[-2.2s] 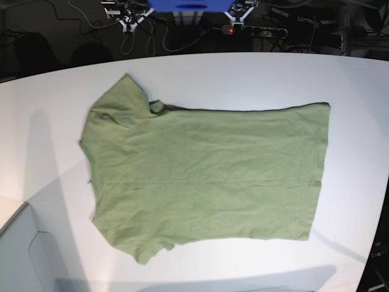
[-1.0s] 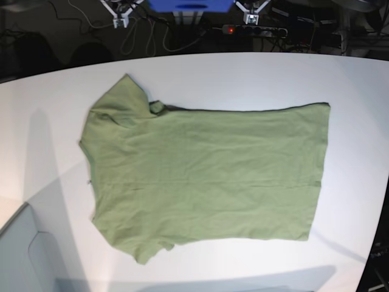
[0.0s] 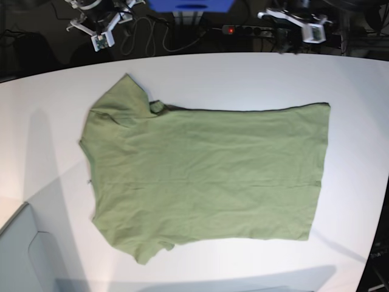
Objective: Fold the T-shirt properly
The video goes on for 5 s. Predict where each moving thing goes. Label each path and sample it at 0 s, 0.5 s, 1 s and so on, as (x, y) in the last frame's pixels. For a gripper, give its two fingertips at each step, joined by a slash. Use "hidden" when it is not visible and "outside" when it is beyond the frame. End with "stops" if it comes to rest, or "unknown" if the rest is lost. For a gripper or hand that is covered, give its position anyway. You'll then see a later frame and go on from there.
green T-shirt: (201, 173) (201, 173) (201, 173) (201, 173) (201, 173) (201, 173) (201, 173) (201, 173) (200, 172) (200, 169) (200, 164)
robot's left gripper: (303, 50)/(290, 49) (356, 88)/(347, 94) (342, 98)/(333, 104) (341, 101)/(334, 106) (337, 102)/(336, 103) (336, 102)/(336, 102) (336, 102)/(336, 102) (336, 102)/(335, 102) (336, 102)/(336, 102) (341, 101)/(340, 102) (341, 94)/(340, 95)
robot's right gripper: (122, 38)/(105, 43) (123, 51)/(104, 55) (123, 51)/(104, 55) (123, 51)/(104, 56) (128, 64)/(108, 68) (138, 93)/(116, 97) (128, 87)/(107, 93) (131, 84)/(110, 90) (120, 86)/(118, 86) (118, 93)/(117, 93) (109, 80)/(108, 80)

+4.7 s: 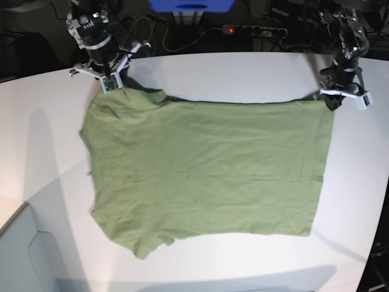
green T-shirt: (201, 168) (199, 161) (200, 168) (201, 176) (201, 177) (201, 178) (201, 178) (201, 178) (200, 178) (200, 178) (196, 166)
robot's left gripper: (342, 102)/(341, 102) (340, 93)/(340, 94) (345, 117)/(344, 118) (344, 125)/(344, 125) (345, 132)/(345, 133) (344, 142)/(343, 143) (344, 144)/(338, 148) (344, 125)/(331, 135) (343, 123)/(330, 133) (338, 124)/(334, 127) (331, 113)/(331, 114)
robot's right gripper: (117, 90)/(115, 90) (110, 89)/(109, 89) (112, 129)/(110, 129) (113, 152)/(112, 153) (115, 166)/(114, 167) (115, 165)/(113, 166) (125, 157)/(117, 162) (107, 146)/(88, 154) (85, 138)/(67, 143) (85, 135)/(71, 139) (76, 125)/(75, 126)

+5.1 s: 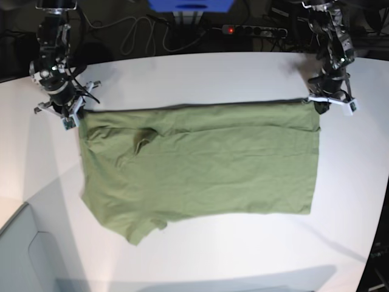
green T-shirt: (195, 164) (198, 140) (196, 134) (195, 128) stops
robot's left gripper: (330, 106)/(330, 106) (336, 81)/(336, 81) (336, 73)/(336, 73) (339, 68)/(333, 72) (356, 72)/(349, 77) (370, 105)/(361, 112) (349, 165)/(336, 174) (327, 178)/(314, 184) (325, 175)/(318, 178) (319, 177)/(318, 177) (316, 177)/(315, 177)
robot's right gripper: (76, 121)/(75, 122) (79, 94)/(78, 94) (70, 82)/(69, 83) (76, 76)/(75, 76) (77, 76)/(58, 83) (73, 110)/(54, 117) (75, 120)/(55, 127) (74, 120)/(54, 127) (72, 144)/(52, 150) (72, 187)/(53, 190) (96, 204)/(79, 206)

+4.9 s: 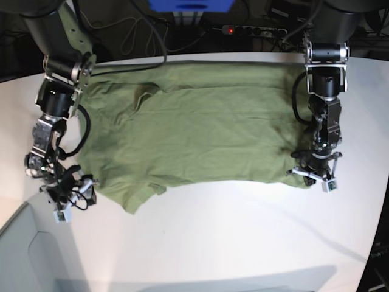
green T-shirt: (195, 126) (195, 126) (196, 125) (196, 122) (196, 119) (196, 114) (196, 108) (195, 103) stops
robot's left gripper: (316, 177)/(315, 177) (315, 176)/(314, 176) (315, 176)/(314, 176) (313, 171)/(313, 171) (322, 161)/(322, 161) (330, 167)/(329, 167) (331, 152)/(330, 153) (326, 136)/(325, 137) (331, 132)/(330, 132) stops
robot's right gripper: (88, 204)/(71, 204) (119, 199)/(103, 202) (129, 196)/(115, 200) (115, 196)/(114, 196) (101, 189)/(100, 189) (100, 178)/(99, 178) (100, 157)/(99, 158) (96, 146)/(95, 146) (91, 140)/(89, 140) (97, 135)/(80, 141) (96, 154)/(74, 160)

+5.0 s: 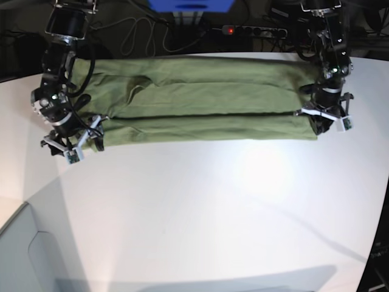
green T-shirt: (194, 100) (194, 100) (194, 101) (194, 101) (194, 101) (194, 101) (194, 101) (195, 102) (196, 103) (198, 109) (198, 114)
robot's left gripper: (332, 130)/(327, 132) (331, 129)/(326, 131) (329, 127)/(324, 129) (330, 131)/(325, 132) (335, 135)/(322, 141) (332, 134)/(320, 139) (320, 136)/(315, 139) (321, 139)/(320, 139) (337, 146)/(337, 146) (342, 157)/(341, 157) (344, 162)/(343, 162)
robot's right gripper: (96, 154)/(74, 160) (101, 142)/(88, 148) (90, 150)/(89, 150) (92, 146)/(91, 146) (93, 141)/(92, 142) (93, 142)/(92, 142) (93, 142)/(92, 142) (93, 142)/(92, 142) (96, 146)/(95, 147) (98, 171)/(97, 171) (95, 188)/(94, 188)

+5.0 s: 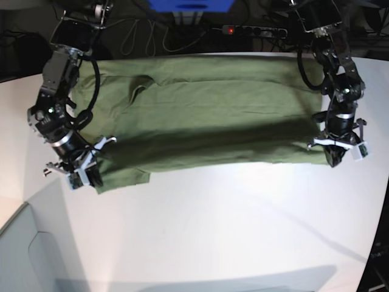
green T-shirt: (198, 114) (197, 107) (197, 100) stops
robot's left gripper: (344, 162)/(343, 162) (341, 151)/(340, 151) (342, 132)/(342, 132) (340, 125)/(339, 125) (338, 121)/(338, 121) (335, 116)/(335, 116) stops
robot's right gripper: (95, 188)/(94, 188) (90, 172)/(89, 172) (96, 144)/(95, 145) (98, 136)/(97, 137) (99, 137)/(98, 137) (100, 131)/(87, 137) (93, 144)/(77, 151) (105, 133)/(91, 139) (99, 134)/(98, 134) (94, 127)/(93, 128) (99, 113)/(98, 113)

